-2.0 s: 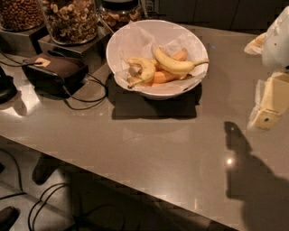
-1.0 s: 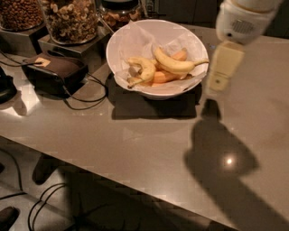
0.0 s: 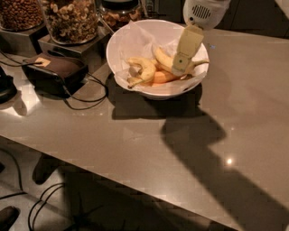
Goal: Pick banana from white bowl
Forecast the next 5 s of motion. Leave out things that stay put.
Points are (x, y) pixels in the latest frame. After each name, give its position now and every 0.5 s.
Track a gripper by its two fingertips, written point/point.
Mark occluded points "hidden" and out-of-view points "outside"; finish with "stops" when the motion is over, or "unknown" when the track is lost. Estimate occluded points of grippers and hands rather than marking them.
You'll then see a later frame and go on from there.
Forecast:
robot gripper: (177, 74)/(184, 53) (171, 77)/(182, 56) (167, 78)/(179, 58) (166, 76)/(178, 56) (165, 73)/(178, 54) (165, 71)/(178, 53) (167, 70)/(180, 53) (167, 72)/(180, 55) (168, 72)/(179, 57) (168, 71)/(177, 59) (169, 71)/(175, 61)

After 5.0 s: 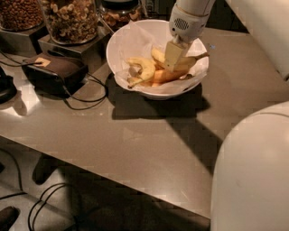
yellow banana with long stem: (175, 61) (174, 61) (168, 59) (165, 54) (170, 46) (177, 39) (186, 37) (197, 26) (199, 20) (222, 28) (243, 41)
robot gripper: (169, 71)/(175, 61) (169, 72)/(175, 63) (161, 71)/(168, 61) (154, 67)/(162, 57) (160, 59)/(167, 49) (166, 53)/(173, 43) (174, 50)/(181, 40) (183, 40)/(190, 31) (185, 36)/(191, 26) (204, 44)/(211, 33) (224, 57)/(230, 45)

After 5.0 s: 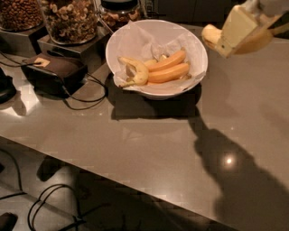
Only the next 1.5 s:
yellow banana with long stem: (243, 41) (240, 39) (248, 54) (255, 83)
robot gripper: (224, 57)/(230, 45) (220, 55)/(228, 44) (229, 70)/(236, 58) (236, 100)/(242, 86)

